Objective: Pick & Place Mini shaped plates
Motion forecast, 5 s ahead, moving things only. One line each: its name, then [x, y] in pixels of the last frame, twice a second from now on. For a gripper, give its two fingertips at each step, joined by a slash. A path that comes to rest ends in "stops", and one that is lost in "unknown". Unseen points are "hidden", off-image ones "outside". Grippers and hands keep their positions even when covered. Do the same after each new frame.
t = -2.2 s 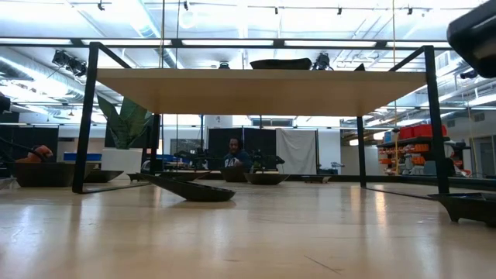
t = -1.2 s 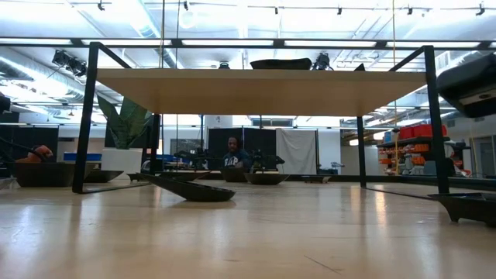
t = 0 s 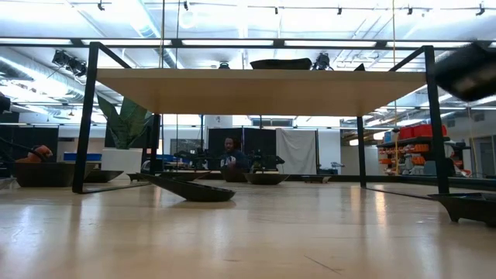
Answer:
black curved mini dish: hidden hidden hidden [291, 11] [288, 34] [284, 45] [283, 45] [283, 49] [283, 60] stops
robot's right gripper: outside outside outside [300, 13]/[300, 13] [298, 46]/[298, 46] [287, 51]/[287, 51] [290, 57]/[290, 57] [285, 55]/[285, 56] [287, 51]/[285, 60] [285, 42]/[282, 49] [278, 60]/[277, 61]

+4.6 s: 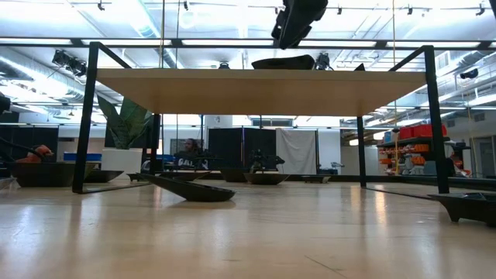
black curved mini dish: [282, 64] [282, 64] [282, 64] [282, 64] [287, 64] [292, 64] [293, 64] [295, 64] stops
black curved mini dish: [283, 63] [283, 63] [283, 63] [283, 63] [288, 63] [293, 63] [294, 63] [296, 63] stops
robot's right gripper: [285, 41]/[281, 48] [278, 61]/[278, 62] [283, 73]/[283, 73] [296, 76]/[296, 76] [306, 79]/[306, 79] [308, 84]/[308, 84] [308, 84]/[308, 84] [310, 84]/[310, 84] [314, 84]/[314, 84] [300, 59]/[300, 59] [301, 8]/[301, 8]

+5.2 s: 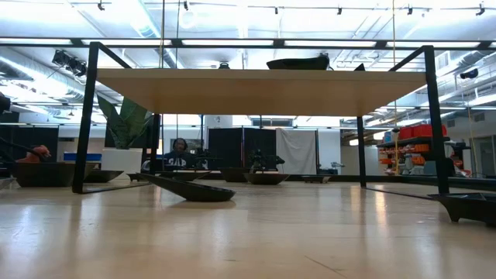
black footed mini plate: [473, 208] [473, 208] [473, 208] [473, 208] [473, 208] [473, 208] [473, 208] [475, 209] [469, 195] [425, 123] [381, 52]
robot's right gripper: outside outside [442, 6]/[441, 7] outside outside outside outside outside outside outside [460, 77]/[460, 77]

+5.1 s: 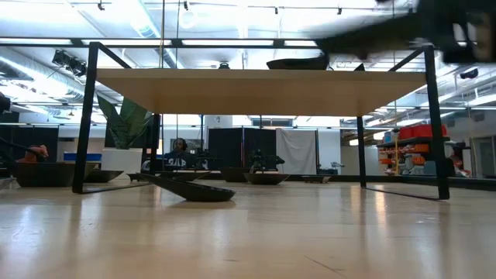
black footed mini plate: [372, 37] hidden [218, 5] [218, 45] [225, 60] stops
robot's right gripper: [413, 36]/[413, 37] outside [237, 3]/[237, 3] [235, 49]/[235, 49] [243, 63]/[243, 63] [242, 63]/[245, 66] [238, 58]/[249, 70] [242, 27]/[252, 39] outside outside [238, 16]/[238, 16]

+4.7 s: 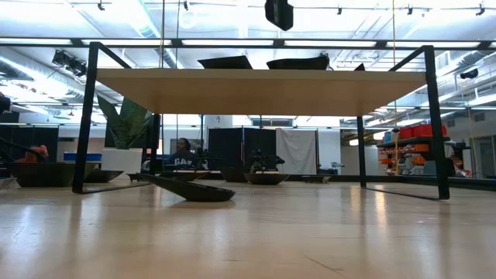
robot's right gripper: outside [243, 15]/[243, 15] [242, 20]/[242, 20] [235, 50]/[235, 50] [235, 61]/[235, 61] [237, 71]/[237, 71] [233, 74]/[233, 74] [234, 79]/[234, 79] [232, 81]/[232, 81] [230, 83]/[230, 83] [224, 54]/[224, 54]

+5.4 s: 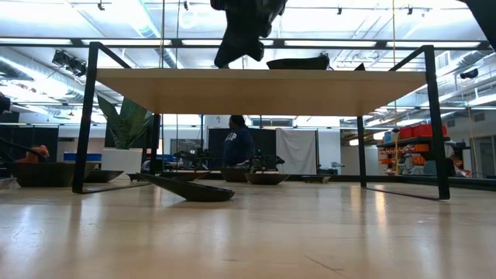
robot's right gripper: [216, 63]/[216, 63] [218, 78]/[218, 78] [219, 82]/[219, 82] [219, 84]/[219, 84] [219, 91]/[219, 91] [220, 84]/[220, 84] [217, 71]/[217, 71] [221, 79]/[221, 79] [228, 77]/[228, 77] [235, 78]/[235, 78] [240, 82]/[240, 82]

